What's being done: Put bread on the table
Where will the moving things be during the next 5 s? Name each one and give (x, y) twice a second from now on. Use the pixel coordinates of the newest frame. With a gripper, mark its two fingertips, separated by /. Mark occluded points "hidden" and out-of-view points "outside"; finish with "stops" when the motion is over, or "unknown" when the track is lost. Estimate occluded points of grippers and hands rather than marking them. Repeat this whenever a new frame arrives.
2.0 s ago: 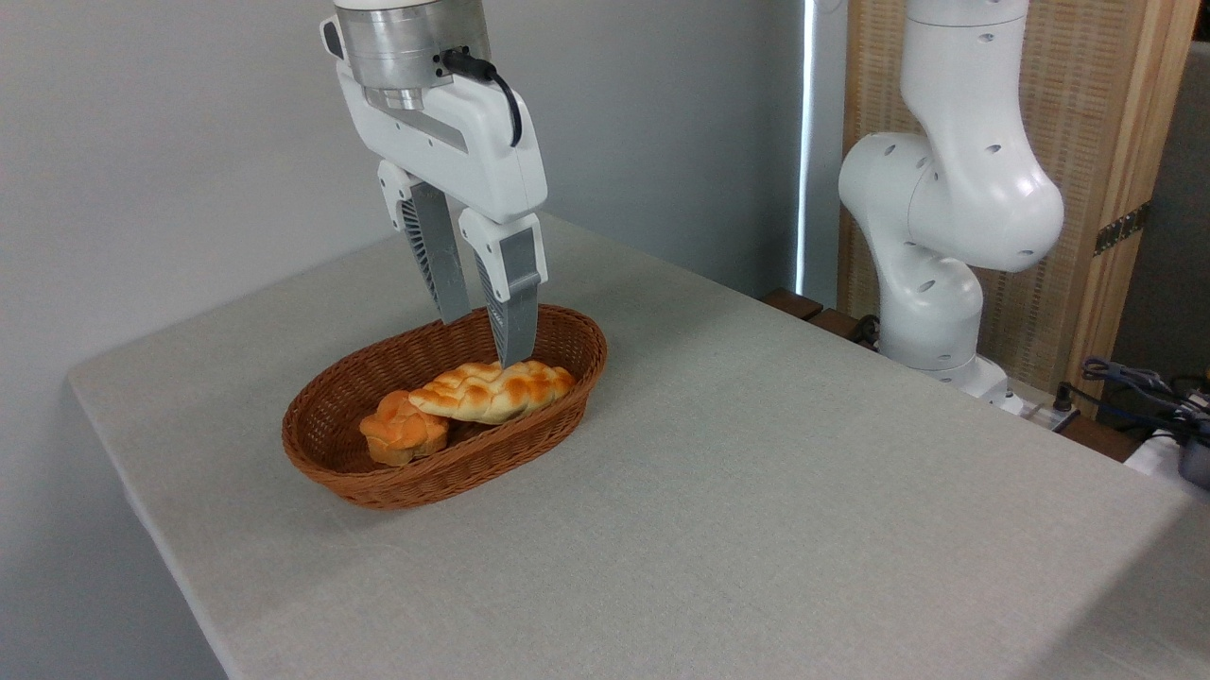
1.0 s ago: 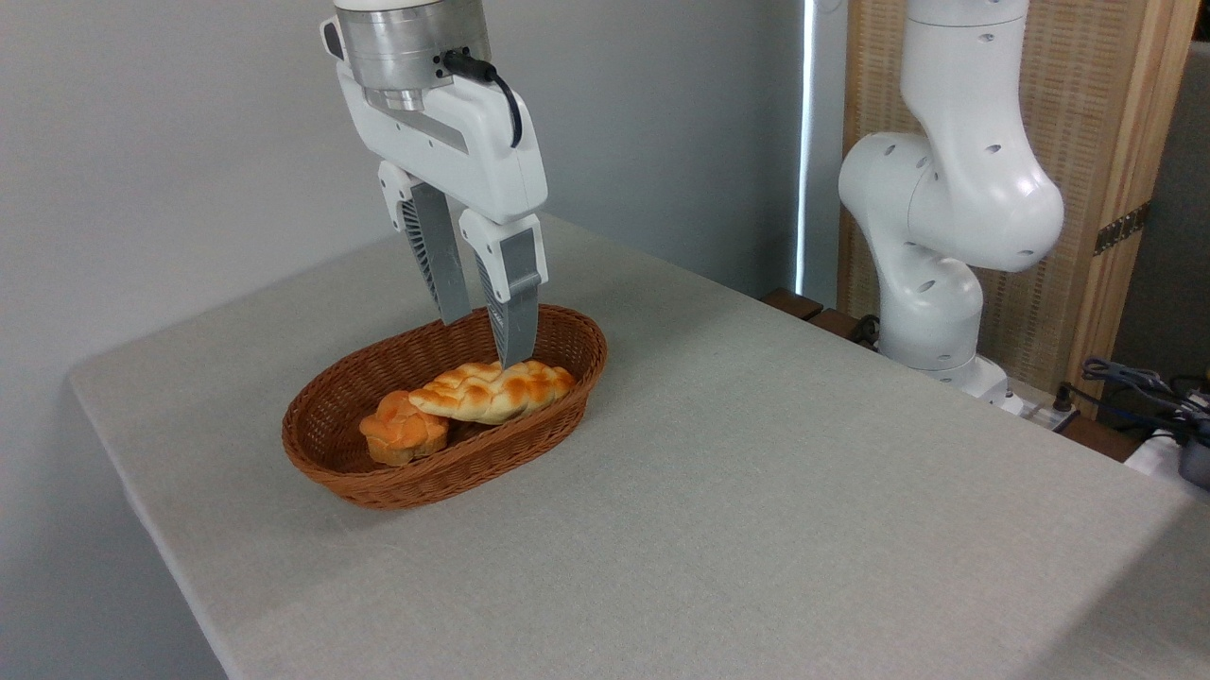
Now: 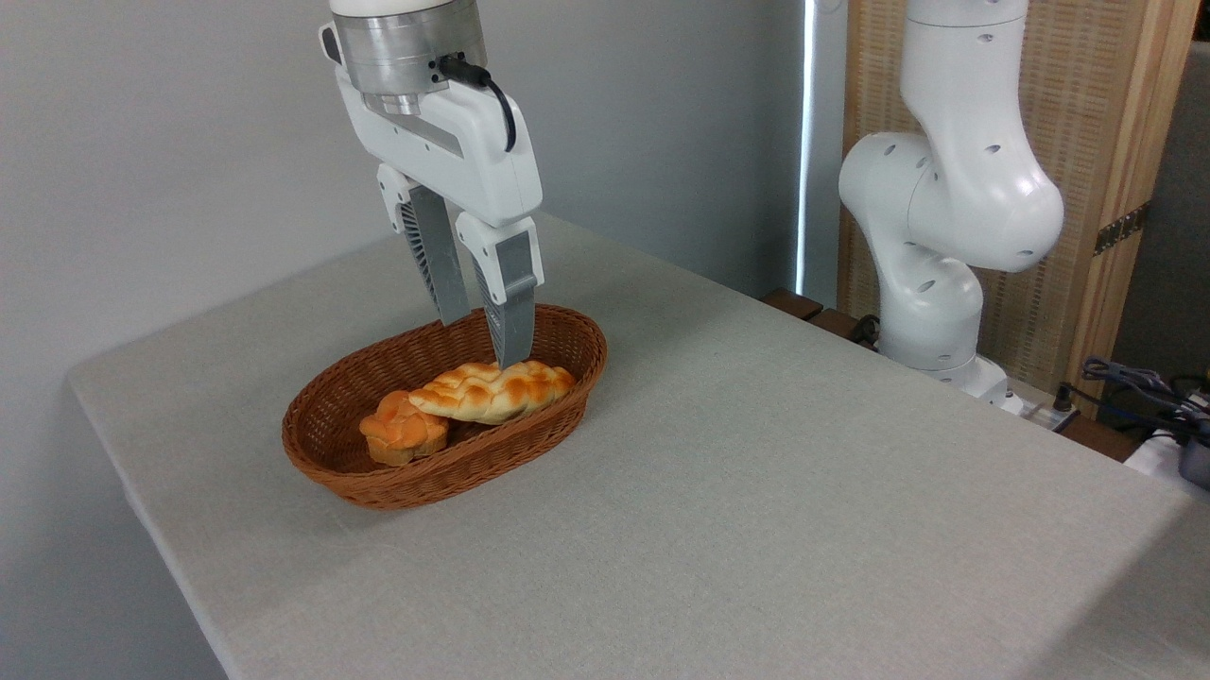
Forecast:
robot gripper: (454, 323)/(510, 366) (451, 331)/(506, 375) (447, 333)/(498, 380) (440, 338)/(487, 385) (459, 346)/(502, 392) (468, 354)/(507, 400) (473, 364)/(508, 408) (473, 368)/(503, 408) (473, 368)/(500, 406) (474, 374)/(498, 402) (474, 369)/(498, 395)

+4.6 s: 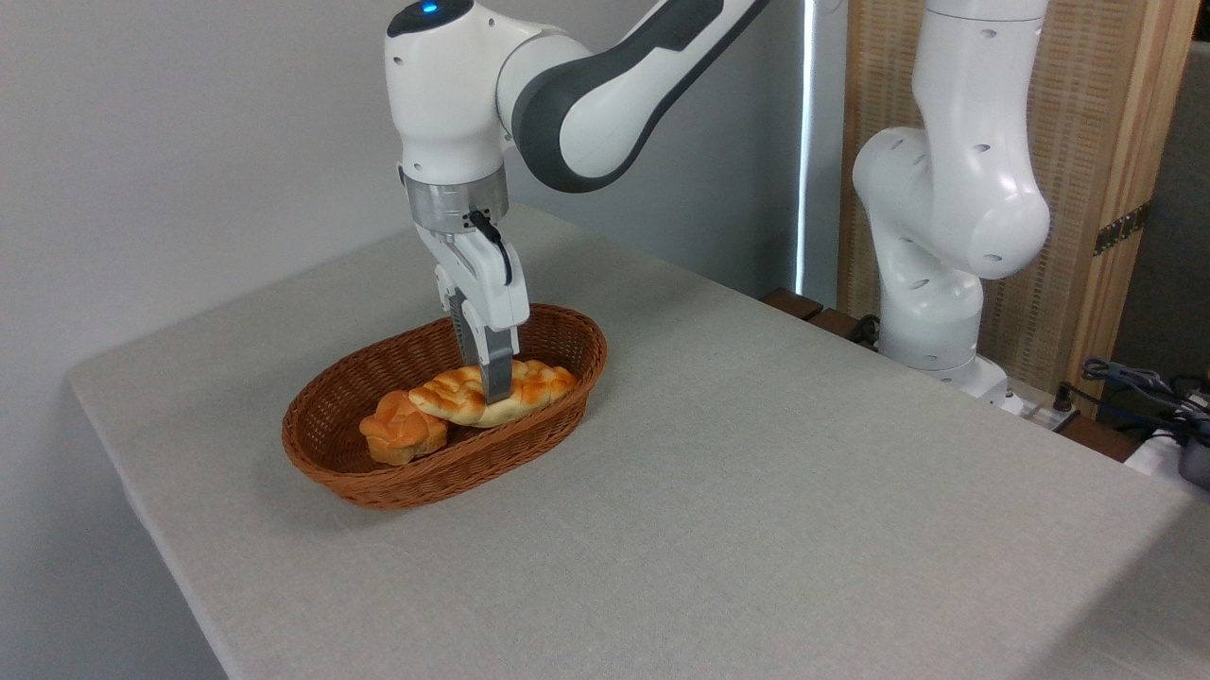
braided bread loaf: (492, 393) (492, 387) (492, 382) (492, 376) (518, 444) (544, 512) (560, 553) stops
robot gripper: (475, 376)/(497, 400) (474, 368)/(498, 394) (473, 360)/(500, 387) (473, 351)/(501, 380) (497, 415)/(534, 449) (521, 479)/(568, 518) (521, 504)/(577, 548) (457, 424)/(523, 471) (426, 327)/(487, 379) (436, 347)/(502, 397) (422, 353)/(488, 402)

